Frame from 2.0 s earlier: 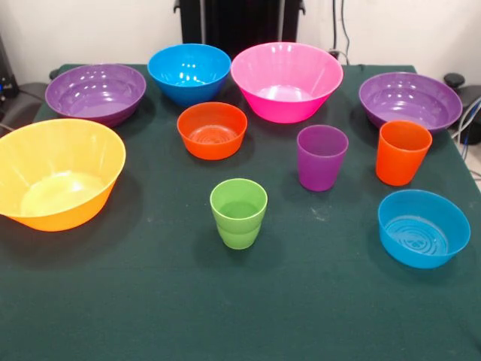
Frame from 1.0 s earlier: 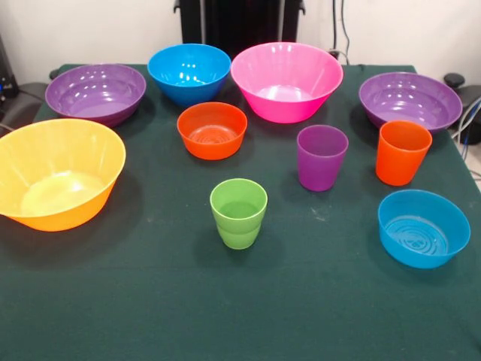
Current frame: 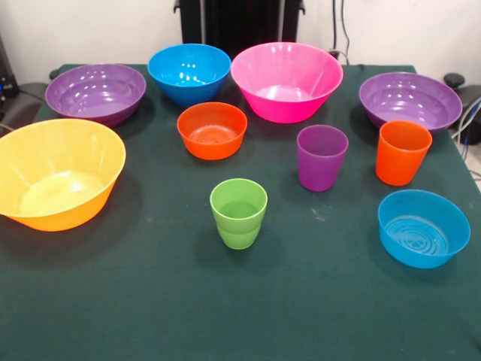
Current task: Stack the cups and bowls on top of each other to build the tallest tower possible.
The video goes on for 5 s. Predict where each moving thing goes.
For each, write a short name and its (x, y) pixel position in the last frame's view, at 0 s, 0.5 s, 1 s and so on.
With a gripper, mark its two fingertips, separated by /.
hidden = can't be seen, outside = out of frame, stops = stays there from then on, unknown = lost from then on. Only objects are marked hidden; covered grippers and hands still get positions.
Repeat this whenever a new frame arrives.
red robot gripper with black fingers: outside (221, 15)/(254, 17) (230, 31)/(262, 31) (235, 38)/(266, 36) (237, 35)/(268, 34) (242, 40)/(273, 38) (245, 51)/(275, 48) (246, 57)/(277, 54) stops

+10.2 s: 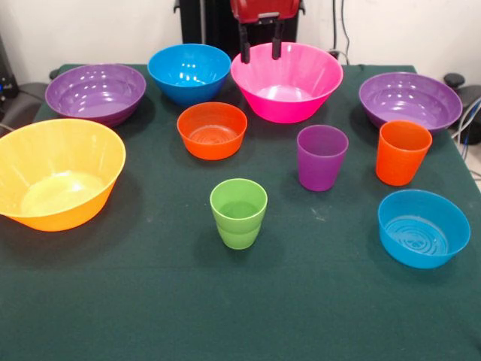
deep glossy blue bowl: (189, 74) (189, 74) (189, 74) (189, 74) (189, 74) (189, 74) (189, 74) (189, 74) (186, 68) (183, 64) (183, 64)
red robot gripper with black fingers: (245, 63)/(276, 59) (240, 63)/(271, 59) (235, 62)/(265, 58) (224, 54)/(253, 46) (199, 33)/(220, 21) (175, 36)/(186, 19) (173, 63)/(178, 44) (175, 71)/(180, 52) stops

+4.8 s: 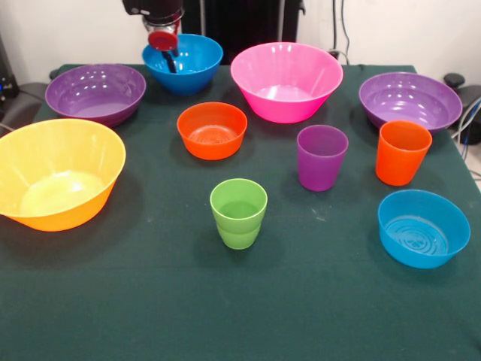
red robot gripper with black fingers: (174, 73)/(177, 56) (177, 70)/(180, 53) (187, 54)/(192, 35) (184, 47)/(190, 29) (173, 49)/(179, 31) (163, 60)/(169, 42) (162, 70)/(166, 52) (162, 78)/(166, 61) (163, 82)/(168, 64) (158, 77)/(164, 59) (145, 70)/(154, 52)

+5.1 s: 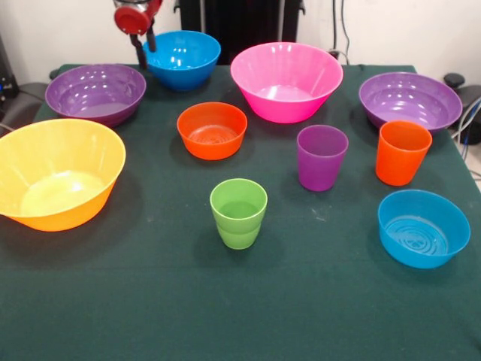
red robot gripper with black fingers: (144, 69)/(153, 51) (162, 73)/(169, 55) (168, 74)/(175, 56) (163, 74)/(169, 56) (167, 78)/(172, 59) (179, 85)/(183, 66) (181, 85)/(185, 67) (179, 83)/(183, 65) (180, 77)/(181, 70) (182, 77)/(183, 70) (172, 65)/(174, 57)

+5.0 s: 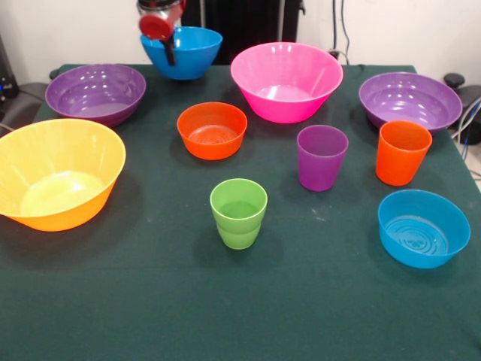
deep glossy blue bowl: (182, 52) (171, 26) (186, 9) (187, 1) (174, 0) (191, 2) (236, 20) (261, 79) (252, 107) (232, 106) (230, 107)
red robot gripper with black fingers: (172, 65)/(174, 57) (150, 38)/(155, 31) outside outside outside outside outside (236, 81)/(244, 72) (225, 115)/(233, 105) (201, 117)/(210, 106) (198, 117)/(208, 106)

